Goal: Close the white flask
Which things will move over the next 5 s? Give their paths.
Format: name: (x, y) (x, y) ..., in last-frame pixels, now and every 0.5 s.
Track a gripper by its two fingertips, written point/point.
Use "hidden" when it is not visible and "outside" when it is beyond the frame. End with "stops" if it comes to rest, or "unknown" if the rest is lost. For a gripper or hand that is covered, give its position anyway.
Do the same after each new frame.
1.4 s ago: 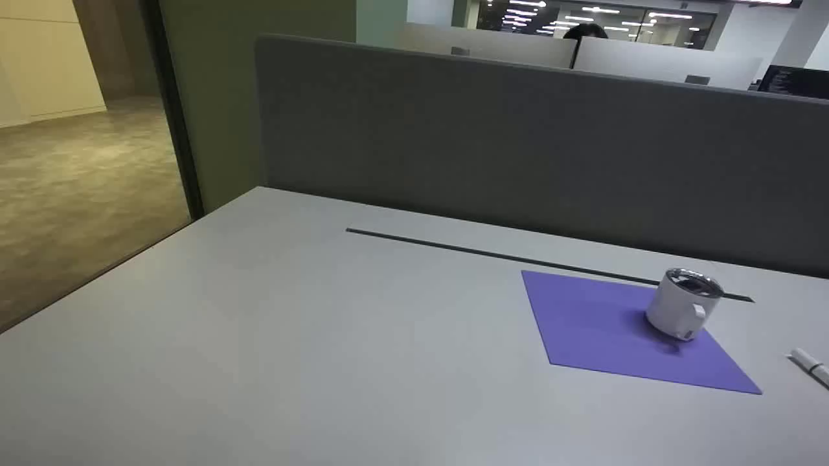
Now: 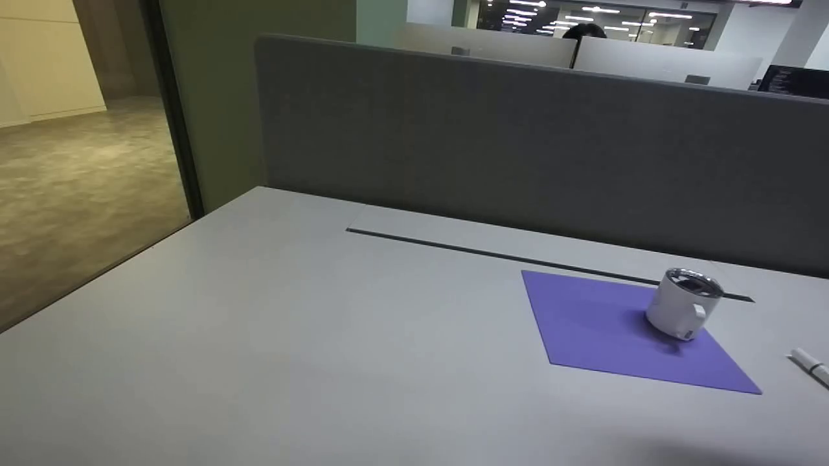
black robot gripper: outside (804, 207)/(828, 207) (798, 206)/(828, 205) (773, 214)/(807, 211) (749, 223)/(784, 219) (735, 232)/(758, 231) (720, 242)/(732, 243) (708, 252)/(713, 255) (701, 265)/(707, 269) (696, 278)/(701, 282) (688, 283)/(693, 287)

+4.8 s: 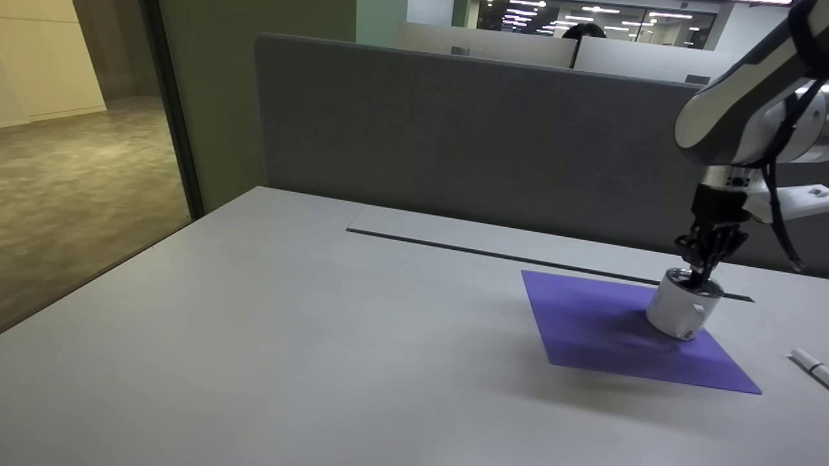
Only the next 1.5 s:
black robot gripper: (690, 283)/(696, 287) (684, 283)/(690, 287) (685, 274)/(691, 277) (686, 267)/(693, 269)

